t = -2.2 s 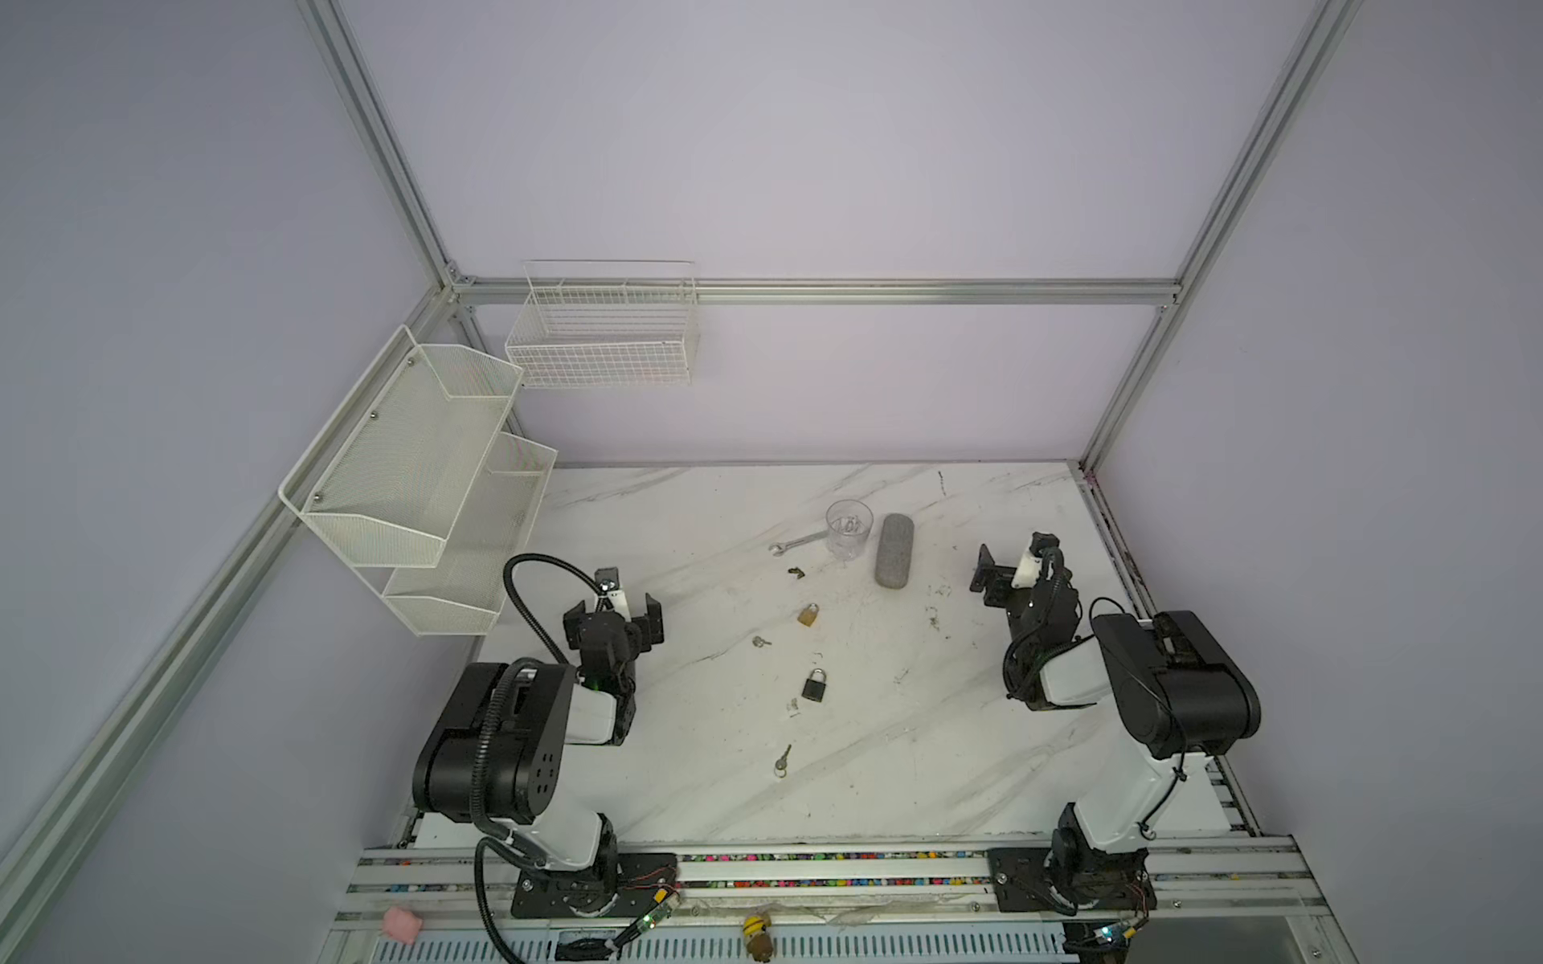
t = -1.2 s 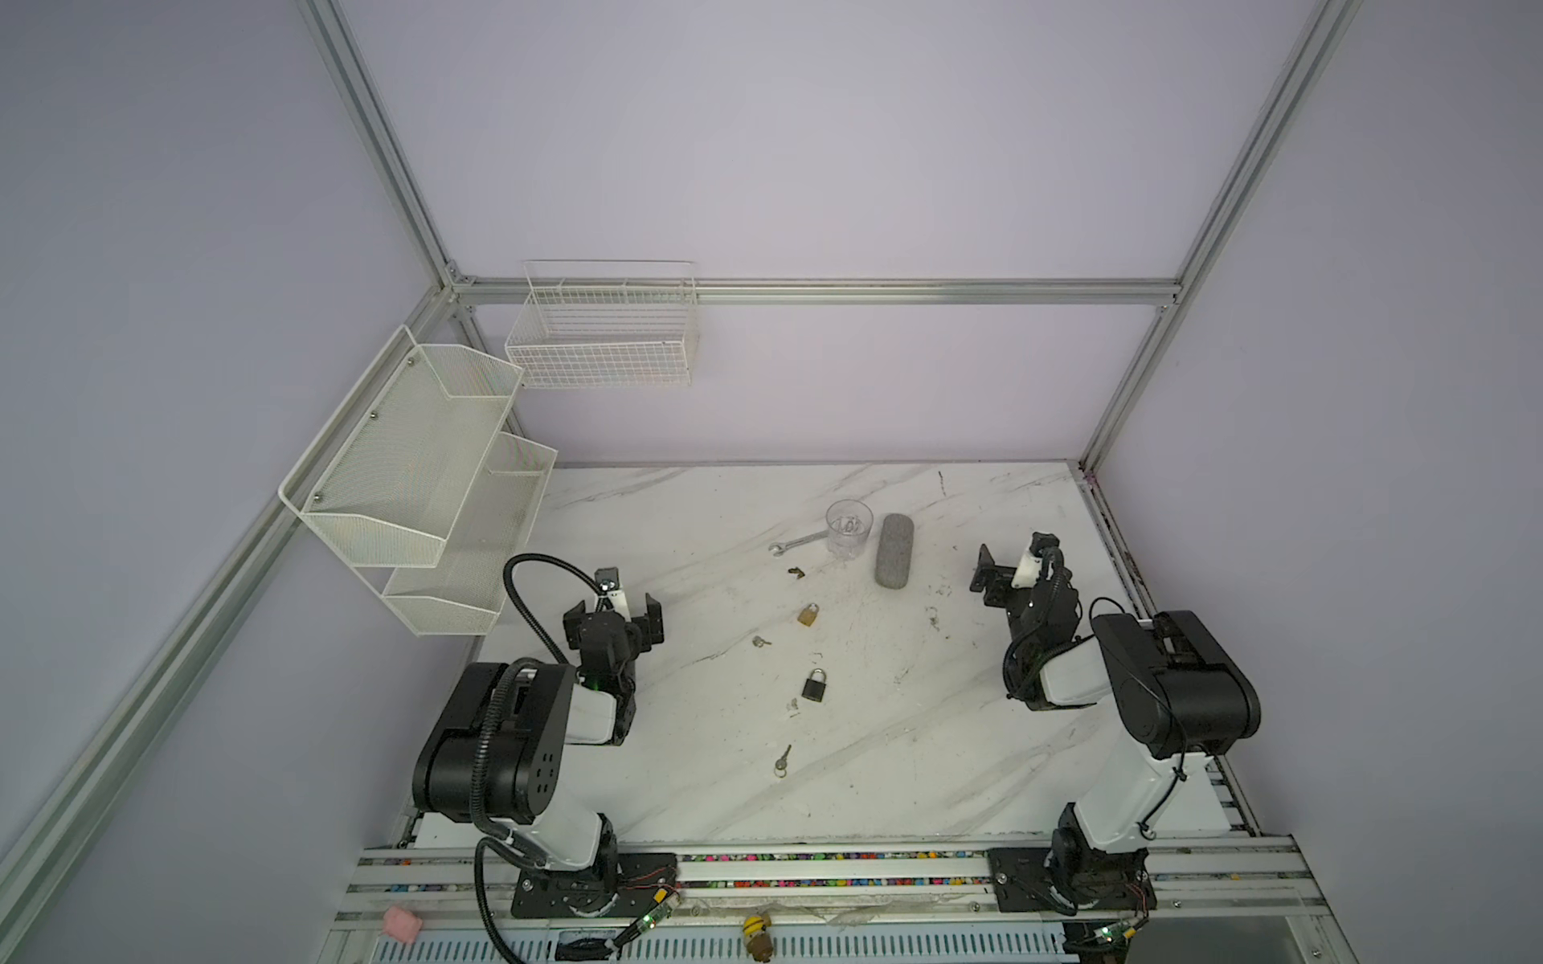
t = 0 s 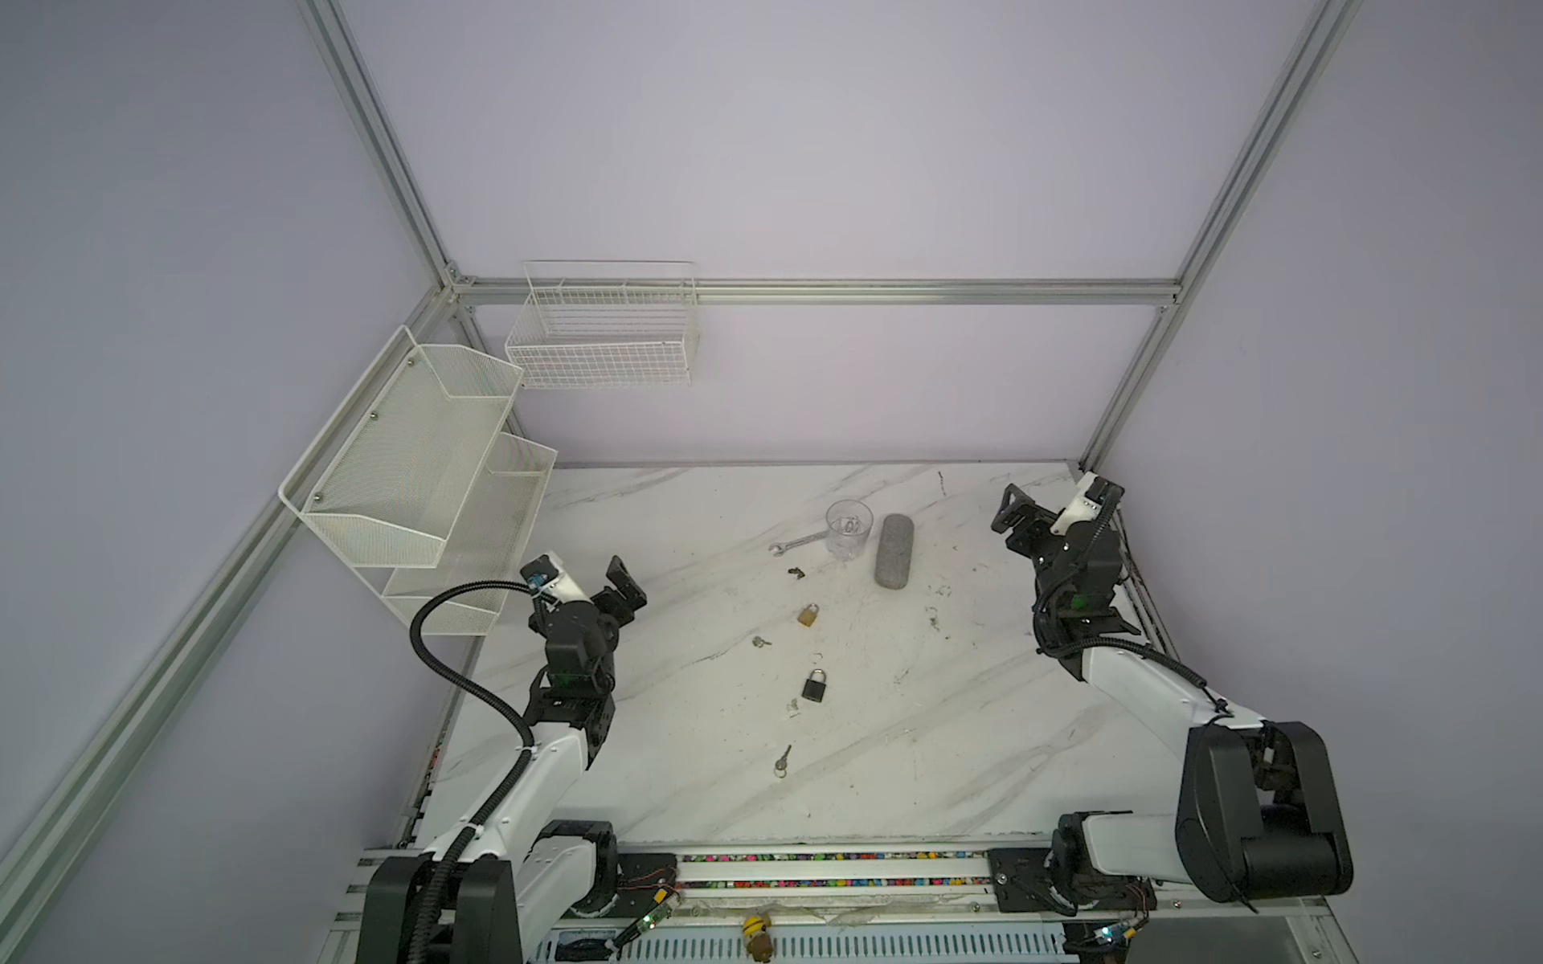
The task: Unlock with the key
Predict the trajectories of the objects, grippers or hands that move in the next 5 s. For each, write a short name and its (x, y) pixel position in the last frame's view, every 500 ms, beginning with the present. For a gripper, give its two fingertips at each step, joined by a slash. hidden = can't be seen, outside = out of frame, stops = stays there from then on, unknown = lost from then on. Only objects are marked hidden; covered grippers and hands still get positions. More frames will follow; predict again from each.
robot's left gripper: (561, 590)/(617, 559) (595, 617)/(643, 583) (651, 623)/(698, 598) (683, 641)/(731, 620) (670, 654)/(721, 631) (663, 659)/(716, 636) stops
robot's right gripper: (1010, 487)/(1060, 510) (971, 512)/(1017, 536) (888, 557)/(937, 568) (808, 611)/(857, 609) (764, 622)/(795, 614) (748, 635)/(769, 627) (742, 640)/(755, 633) (746, 642)/(757, 636) (752, 639)/(759, 635) (755, 637)/(757, 636) (752, 624)/(754, 623)

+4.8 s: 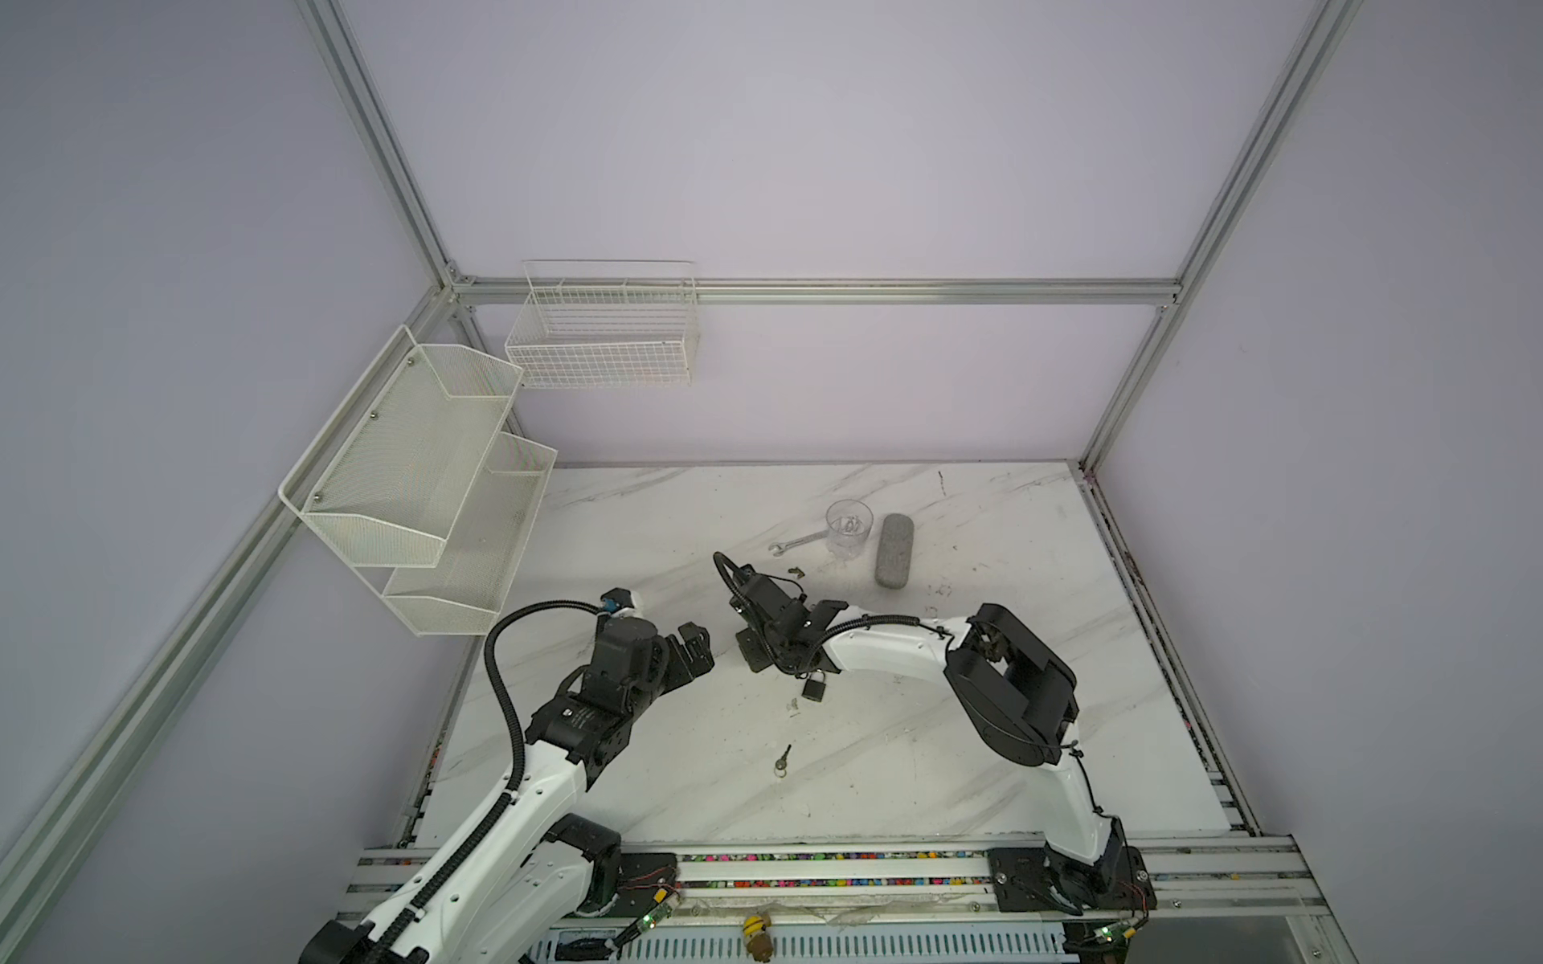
robot's left gripper: (652, 658)/(706, 633) (653, 656)/(707, 631) (685, 638)/(725, 606) (711, 612)/(729, 567) (730, 606)/(736, 556) (735, 597)/(735, 546) (729, 585)/(725, 543) (728, 579)/(725, 548) (729, 574)/(727, 558) (733, 574)/(733, 565) (734, 571)/(733, 569)
robot's right gripper: (755, 636)/(757, 635) (762, 606)/(763, 606) (771, 586)/(773, 586) (758, 581)/(759, 580) (728, 584)/(730, 583) (717, 582)/(719, 581) (726, 588)/(728, 588) (732, 585)/(733, 584) stops

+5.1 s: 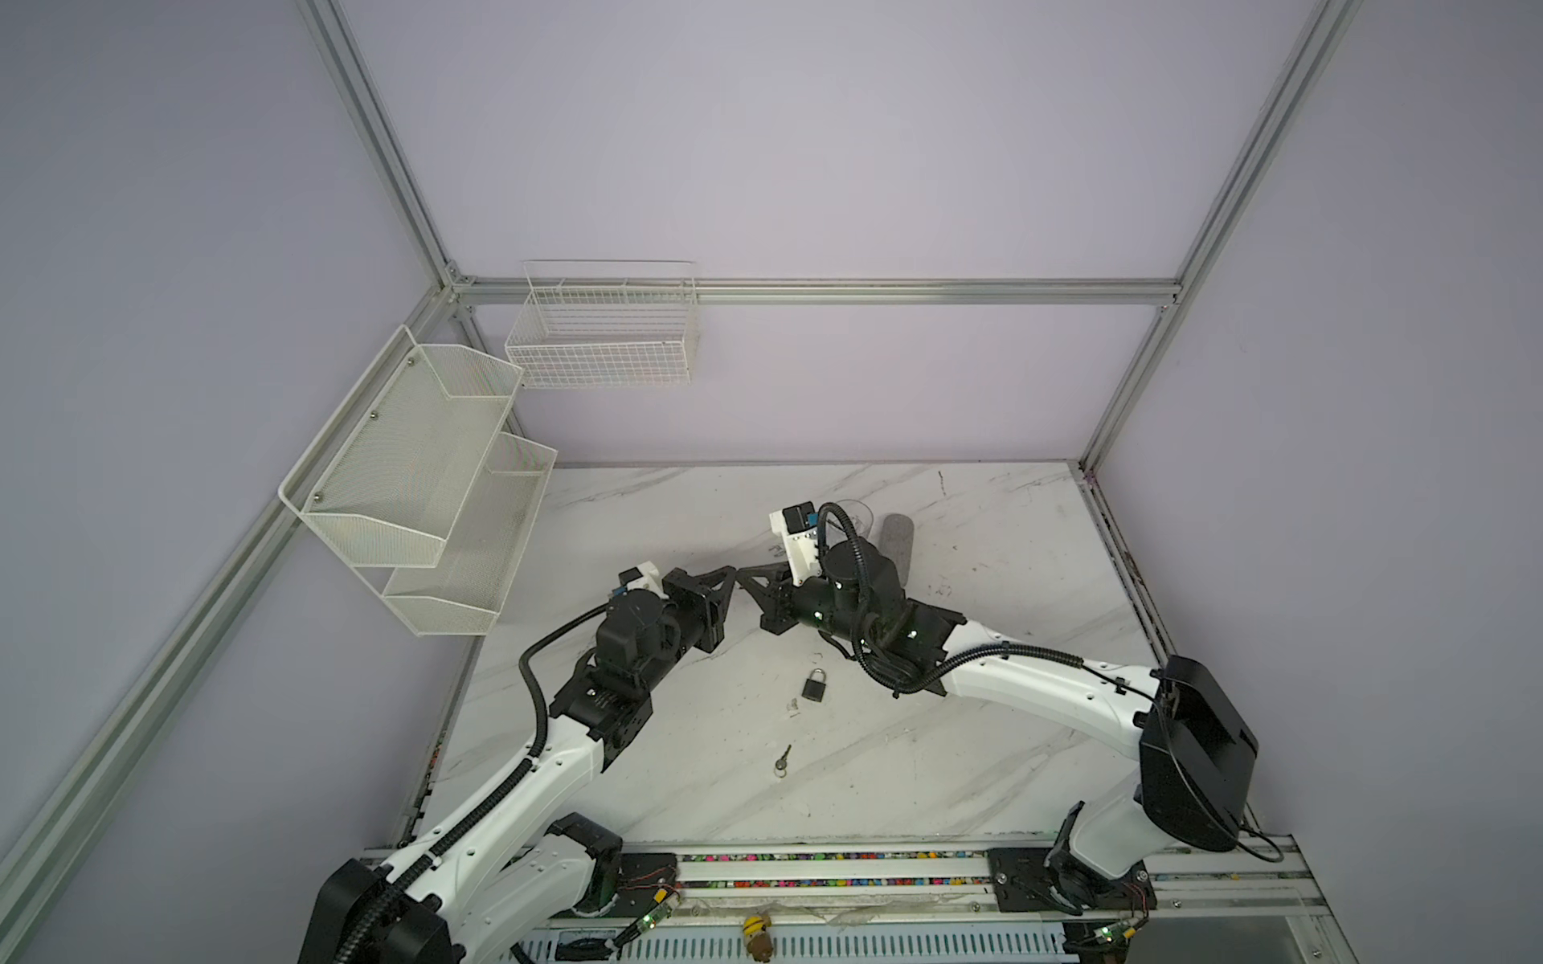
small silver key: (733, 576) (747, 571) (755, 571) (750, 564) (751, 562) (752, 562) (754, 562) (769, 567) (815, 575) (865, 592) (875, 595)
robot's left gripper: (734, 571)/(733, 569) (738, 576)/(739, 574) (746, 544)/(747, 543) (751, 533)/(752, 533) (752, 531)/(754, 531) (756, 533)/(756, 533) (754, 532)/(755, 532) (740, 537)/(756, 535) (738, 556)/(768, 549) (775, 597)/(813, 597) (789, 602)/(827, 608)
robot's right gripper: (736, 577)/(738, 576) (753, 567)/(771, 560) (765, 568)/(774, 567) (757, 563)/(762, 564) (755, 563)/(758, 563) (753, 564)/(755, 564) (755, 563)/(756, 563) (773, 567)/(774, 567) (823, 588)/(824, 588) (876, 601)/(878, 601) (883, 598)/(885, 599)

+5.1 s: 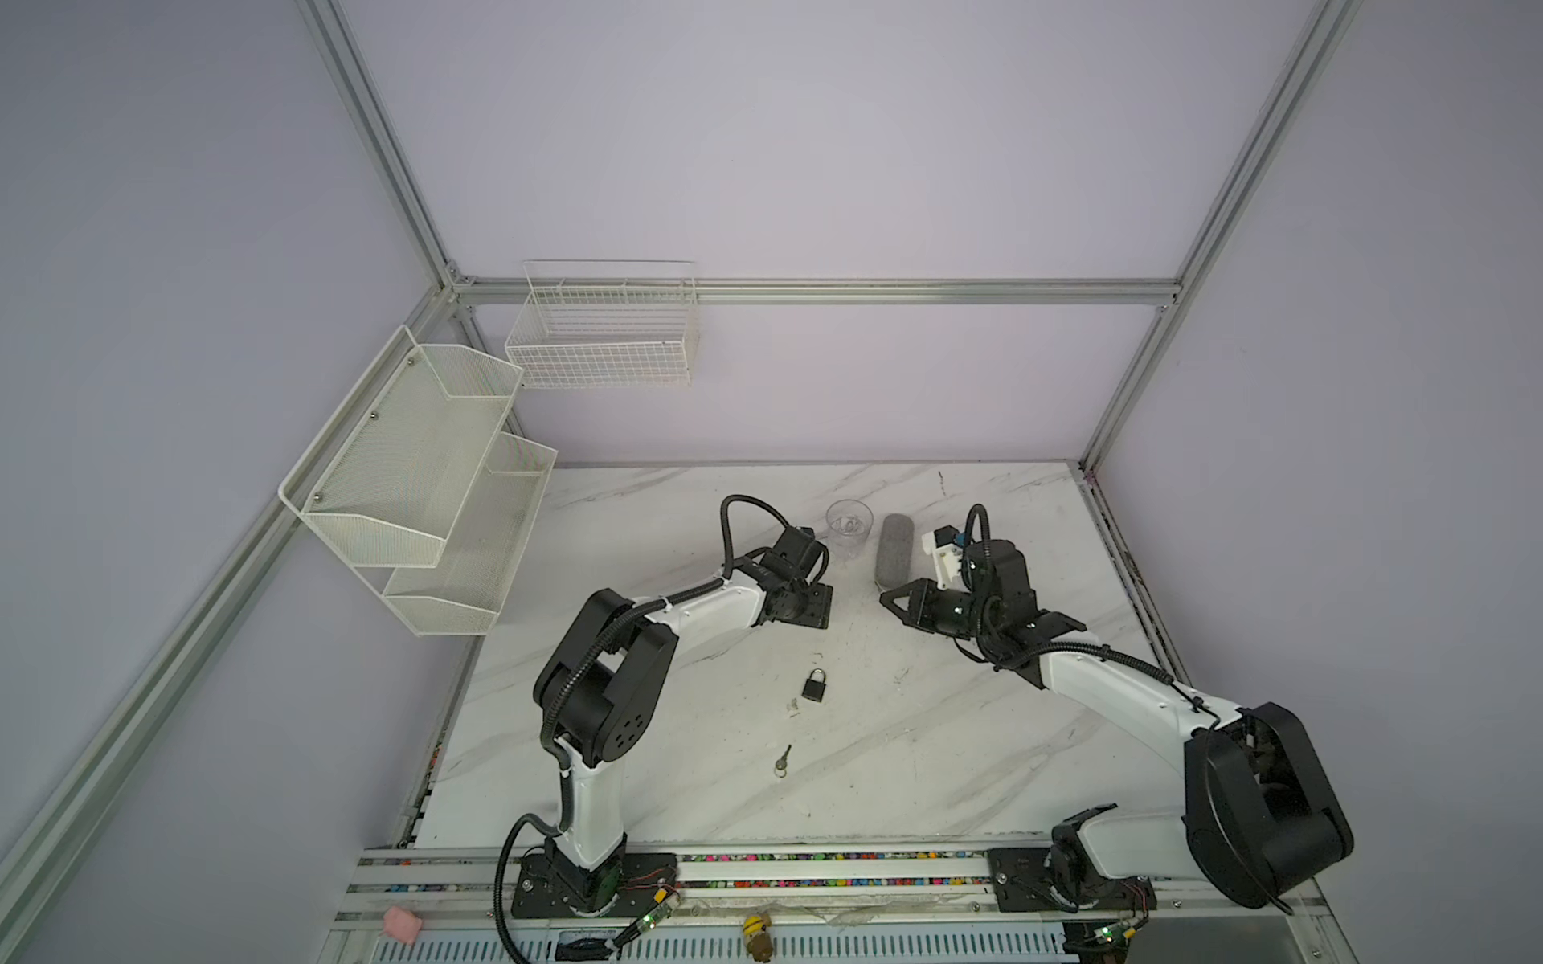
small silver key: (875, 595) (875, 595) (875, 595) (875, 595) (875, 595) (875, 595) (875, 595) (878, 586) (825, 598) (782, 616) (767, 611)
robot's left gripper: (790, 603)/(827, 609) (795, 608)/(829, 615) (801, 614)/(828, 621) (808, 616)/(831, 620) (806, 616)/(825, 619) (806, 616)/(820, 618) (801, 617)/(814, 618) (784, 610)/(797, 610) (763, 592)/(776, 588) (754, 582)/(767, 576) (751, 581)/(764, 575)
robot's right gripper: (882, 598)/(884, 599) (882, 598)/(884, 599) (881, 601)/(883, 602) (881, 601)/(883, 602) (881, 601)/(883, 602) (880, 601)/(882, 602) (880, 601)/(882, 602) (884, 591)/(886, 592) (831, 610)/(833, 610) (783, 627)/(786, 627) (769, 616)/(771, 616)

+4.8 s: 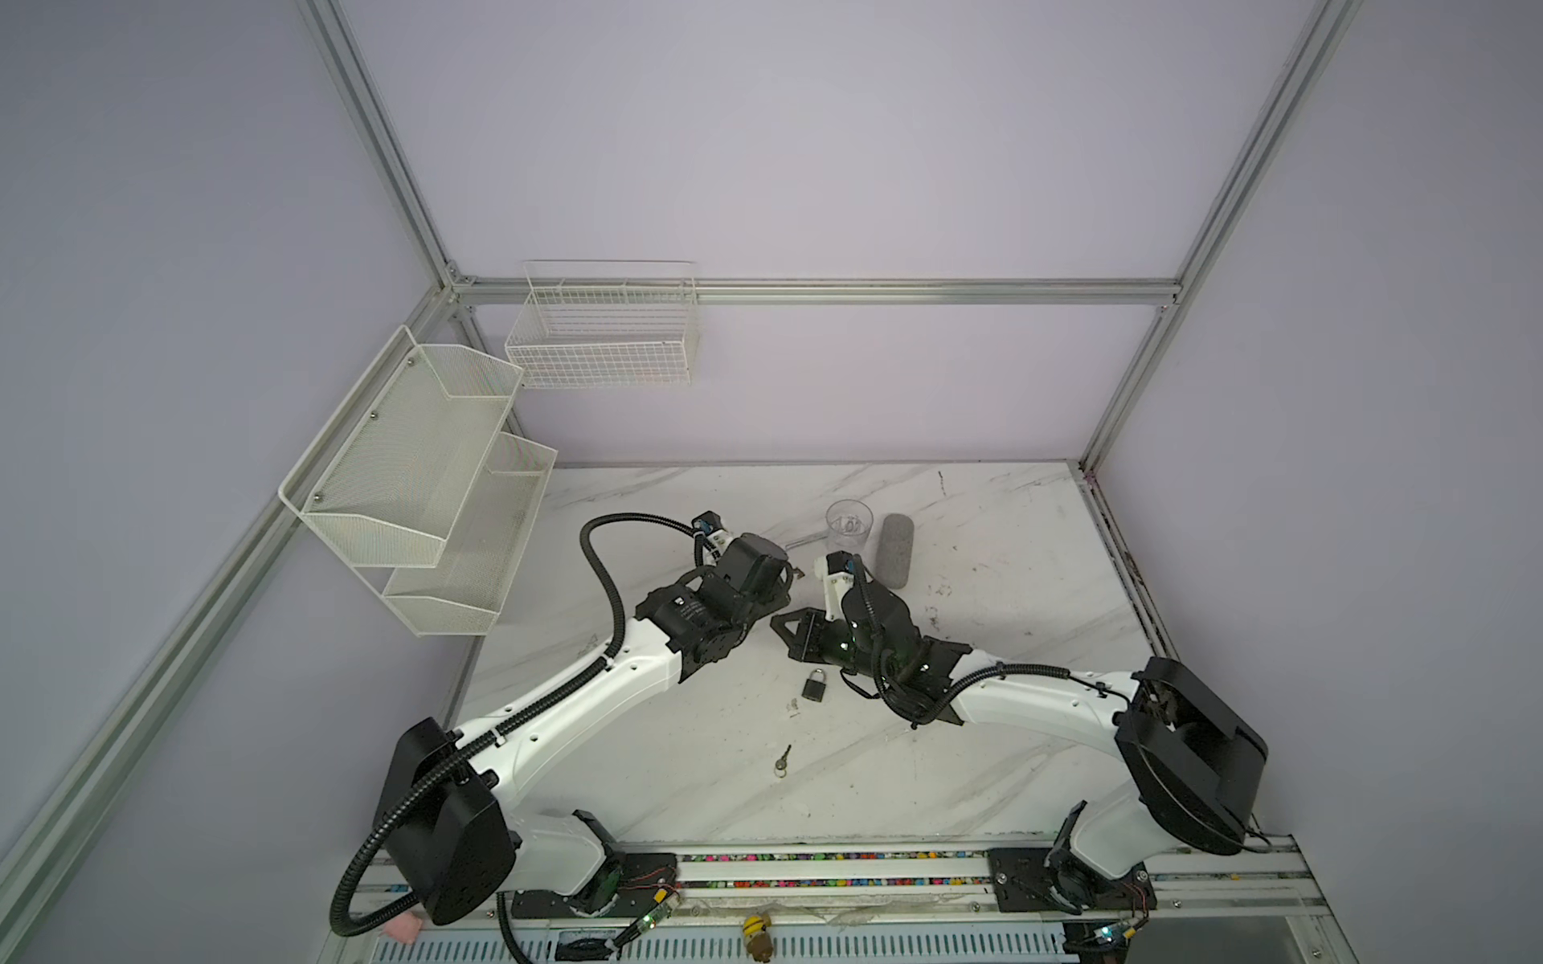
small silver key: (769, 615) (764, 605) (764, 605) (764, 604) (764, 603) (764, 599) hidden hidden hidden (764, 575) (761, 571)
robot's right gripper: (772, 622)/(774, 622) (767, 610)/(769, 611) (765, 609)/(767, 610) (767, 607)/(769, 607) (771, 602)/(773, 603) (766, 600)/(767, 601) (763, 587)/(765, 587) (758, 580)/(760, 580) (761, 583)/(768, 582) (771, 586)/(785, 584) (767, 575)/(775, 576)

